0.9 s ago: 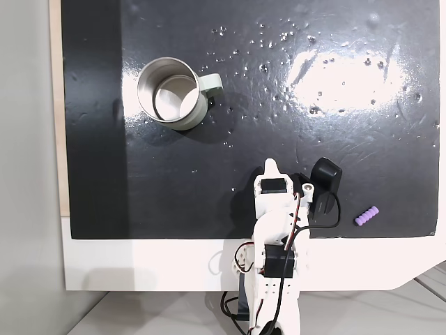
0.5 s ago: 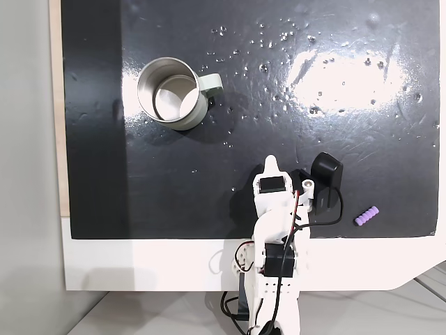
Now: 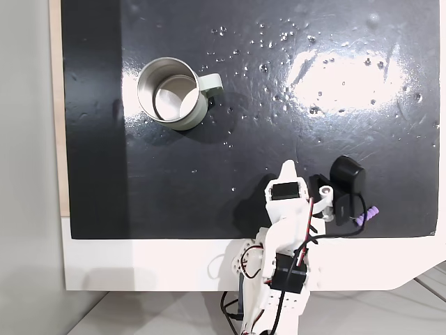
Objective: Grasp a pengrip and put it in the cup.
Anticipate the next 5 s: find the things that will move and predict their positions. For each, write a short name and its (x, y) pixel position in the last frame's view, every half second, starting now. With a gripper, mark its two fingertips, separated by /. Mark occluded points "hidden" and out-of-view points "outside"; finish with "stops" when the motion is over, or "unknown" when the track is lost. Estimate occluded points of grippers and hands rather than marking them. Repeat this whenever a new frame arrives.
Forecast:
gripper: (294, 163)/(294, 163) (315, 168)/(315, 168) (338, 196)/(338, 196) (352, 230)/(352, 230) (365, 233)/(351, 211) (366, 243)/(350, 223) (373, 241)/(357, 221) (373, 232)/(358, 213) (373, 229)/(362, 215) (373, 229)/(373, 228) (373, 218)/(373, 218)

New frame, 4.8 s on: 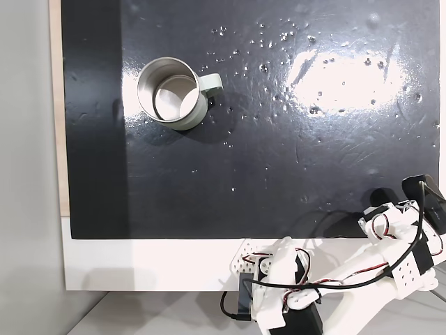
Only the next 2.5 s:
gripper: (374, 222)/(374, 222) (379, 198)/(379, 198) (356, 153)/(356, 153) (291, 109)/(291, 109) (226, 71)/(226, 71) (167, 88)/(167, 88)

